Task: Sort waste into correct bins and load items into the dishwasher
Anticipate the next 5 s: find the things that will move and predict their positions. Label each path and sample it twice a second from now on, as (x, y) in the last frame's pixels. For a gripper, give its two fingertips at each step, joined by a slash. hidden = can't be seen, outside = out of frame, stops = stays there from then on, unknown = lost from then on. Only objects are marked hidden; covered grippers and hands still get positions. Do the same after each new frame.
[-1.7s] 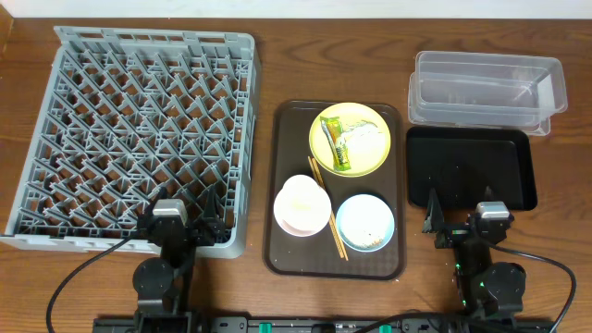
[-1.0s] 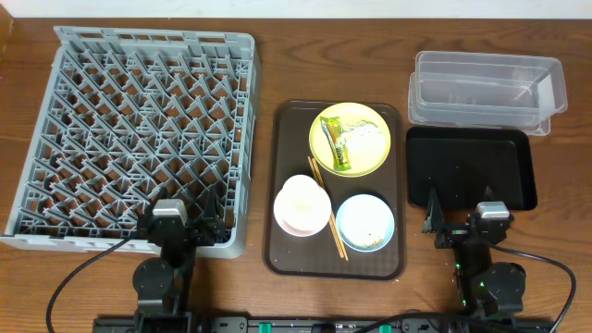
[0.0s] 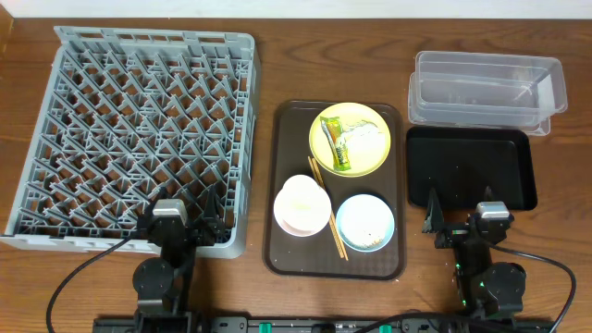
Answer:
green and yellow snack wrapper: (335, 143) (335, 143) (335, 143) (335, 143) (335, 143) (335, 143) (335, 143) (335, 143) (362, 105) (432, 141) hidden
robot's right gripper: (433, 190)/(483, 189) (433, 190)/(483, 189) (437, 188)/(487, 189) (442, 171)/(493, 175) (416, 141)/(465, 136) (371, 115)/(411, 108) (326, 142)/(351, 138) (334, 156)/(340, 155) (349, 133)/(349, 133) (450, 142)/(450, 142) (453, 130)/(453, 130)

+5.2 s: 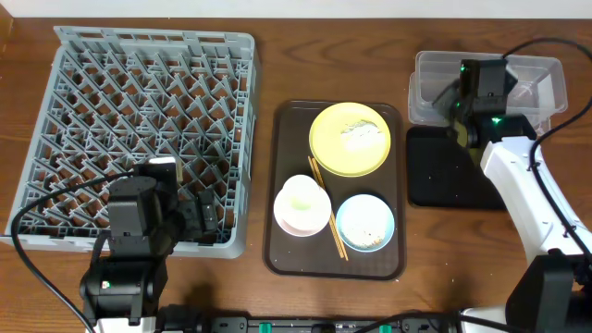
green and yellow snack wrapper: hidden (486, 57) hidden hidden (457, 90) stops
crumpled white tissue: (363, 135) (363, 135) (363, 135) (365, 135) (367, 135) (427, 95) (487, 56) hidden hidden (498, 102) (498, 102)
light blue bowl: (364, 223) (364, 223) (364, 223) (364, 223) (364, 223) (364, 223) (364, 223) (364, 223) (364, 223) (364, 223) (378, 205)
robot's right gripper: (460, 94)/(460, 94) (466, 81)/(472, 85) (413, 63)/(438, 68) (349, 118)/(376, 115) (362, 133)/(364, 133) (453, 58)/(457, 59) (477, 64)/(504, 75) (412, 139)/(446, 143) (351, 220)/(380, 212) (334, 234)/(352, 226) (339, 238)/(340, 237)

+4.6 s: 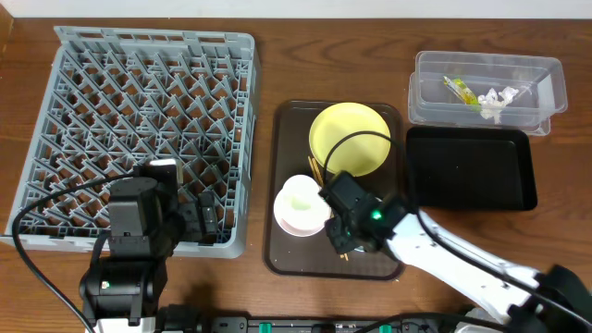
light blue bowl: (364, 223) (382, 201) (399, 179) (415, 160) (423, 152) (431, 145) (450, 143) (476, 143) (456, 144) (427, 138) (393, 128)
rice and food scraps: hidden hidden hidden hidden hidden (442, 169) (448, 168) (458, 166) stops
robot's right gripper: (333, 236)/(349, 228) (341, 235)/(341, 235) (348, 203)/(348, 203) (400, 149)/(400, 149) (423, 137)/(423, 137) (433, 133)/(433, 133) (464, 126)/(464, 126) (487, 128)/(487, 128) (457, 126)/(457, 126) (446, 129)/(446, 129) (406, 119)/(406, 119)

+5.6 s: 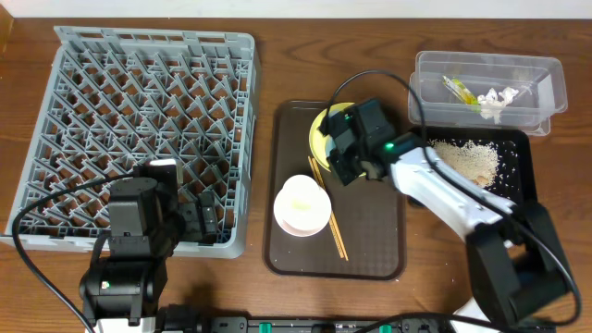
white cup: (302, 198) (302, 198) (302, 198) (320, 167) (331, 127) (305, 129) (306, 133) (308, 135) (281, 128) (213, 118) (161, 145)
robot's left gripper: (163, 198)/(210, 195) (163, 198)/(210, 195) (163, 198)/(210, 195) (163, 198)/(210, 194) (219, 157)/(254, 161) (281, 131)/(292, 147) (302, 124)/(308, 148) (303, 127)/(307, 143) (282, 122)/(289, 137) (193, 113)/(208, 112) (143, 153)/(161, 137)
robot's right gripper: (331, 162)/(332, 161) (325, 166)/(342, 155) (305, 187)/(318, 180) (322, 191)/(322, 191) (343, 122)/(343, 122) (314, 122)/(314, 122) (312, 127)/(312, 127) (312, 130)/(312, 129) (316, 137)/(325, 136) (360, 140)/(378, 141) (415, 143)/(435, 145)

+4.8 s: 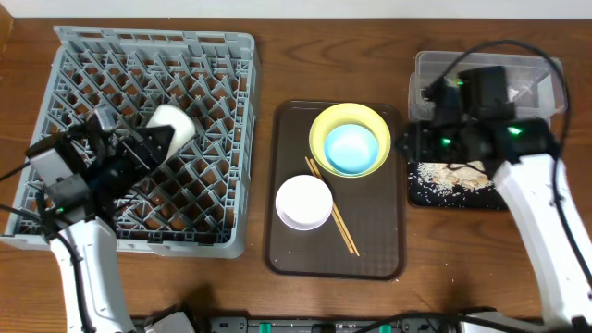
white cup: (169, 130) (143, 177) (156, 188) (162, 194) stops
pale pink bowl: (303, 203) (303, 203) (303, 203) (303, 203) (303, 203) (303, 203) hidden (289, 197) (274, 179) (252, 151) (224, 129)
robot's left gripper: (154, 142)/(169, 129) (124, 189)/(147, 168) (134, 198)/(160, 180) (138, 201)/(170, 179) (168, 174)/(209, 161) (281, 179)/(316, 190) (309, 220)/(327, 230) (311, 217)/(312, 217) (310, 196)/(311, 197) (274, 150)/(275, 151) (228, 118)/(229, 118)
robot's right gripper: (396, 143)/(416, 145) (435, 151)/(457, 154) (436, 152)/(459, 155) (434, 152)/(462, 156) (425, 151)/(471, 157) (427, 152)/(474, 161) stops

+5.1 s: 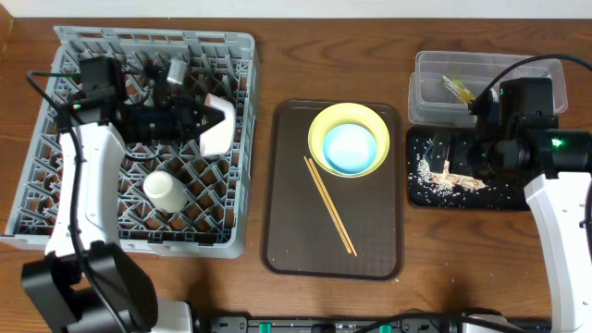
light blue bowl: (350, 149) (350, 149) (350, 149) (350, 149) (350, 149) (350, 149) (350, 149) hidden (313, 142) hidden (228, 80)
pale pink bowl: (217, 126) (200, 128) (188, 149) (185, 154) stops
yellow plate: (349, 140) (349, 140) (349, 140) (349, 140) (349, 140) (349, 140) (349, 140) (340, 140) (329, 142) stops
robot's left gripper: (221, 116)/(221, 116) (193, 115)/(193, 114) (158, 132)/(163, 125) (143, 133)/(153, 121) (244, 118)/(276, 124) (338, 116)/(372, 139) (348, 150)/(368, 166) (339, 161)/(341, 163) (335, 150)/(336, 151) (285, 99)/(286, 100) (235, 77)/(235, 77)
robot's right gripper: (427, 155)/(474, 164) (427, 156)/(474, 165) (427, 156)/(474, 165) (428, 157)/(475, 166) (452, 164)/(501, 180) (466, 168)/(515, 189) stops

